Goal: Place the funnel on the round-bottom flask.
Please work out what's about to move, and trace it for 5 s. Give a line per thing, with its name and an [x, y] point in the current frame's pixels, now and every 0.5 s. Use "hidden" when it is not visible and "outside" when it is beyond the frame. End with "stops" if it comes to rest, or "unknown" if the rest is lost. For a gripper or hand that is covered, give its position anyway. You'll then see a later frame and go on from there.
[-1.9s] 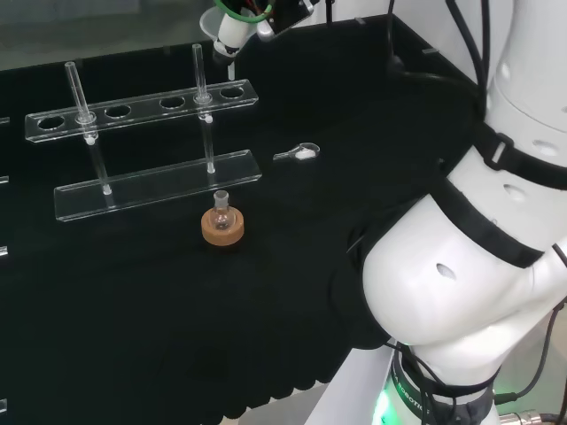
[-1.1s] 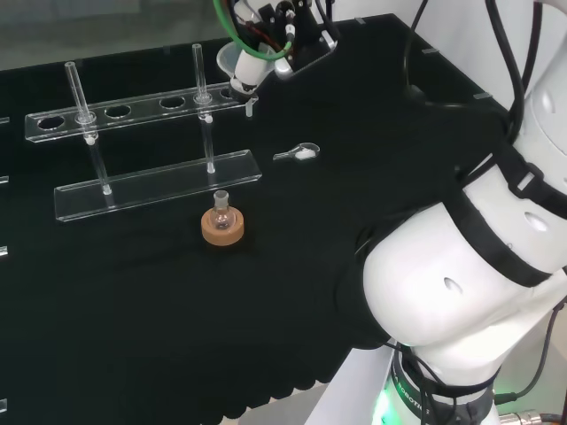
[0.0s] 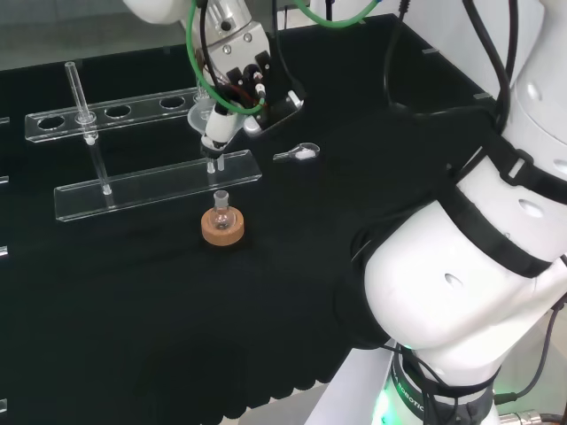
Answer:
translucent plastic funnel: [214, 130] [211, 143] [213, 150] [214, 154] [214, 161] [214, 164] [214, 166] [214, 171] [214, 175] stops
robot's hand: [218, 126] [214, 140] [215, 146] [217, 150] [215, 156] [216, 160] [217, 161] [215, 169] stops

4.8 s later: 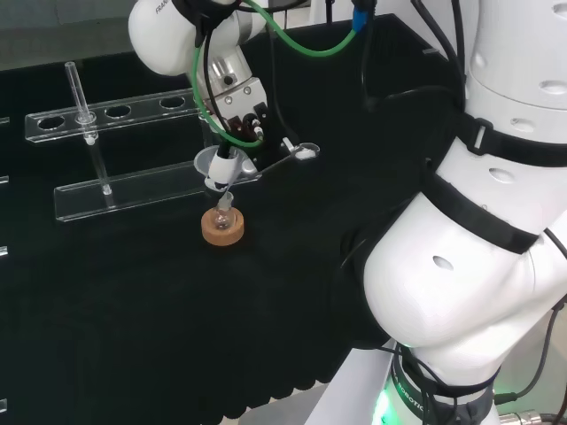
translucent plastic funnel: [220, 176] [216, 176] [214, 176] [213, 178] [211, 182] [210, 182] [209, 182] [209, 182] [214, 183] stops
robot's hand: [221, 173] [215, 171] [213, 172] [223, 175] [219, 178] [219, 178] [214, 177] [215, 176] [223, 178] [217, 177] [200, 176]

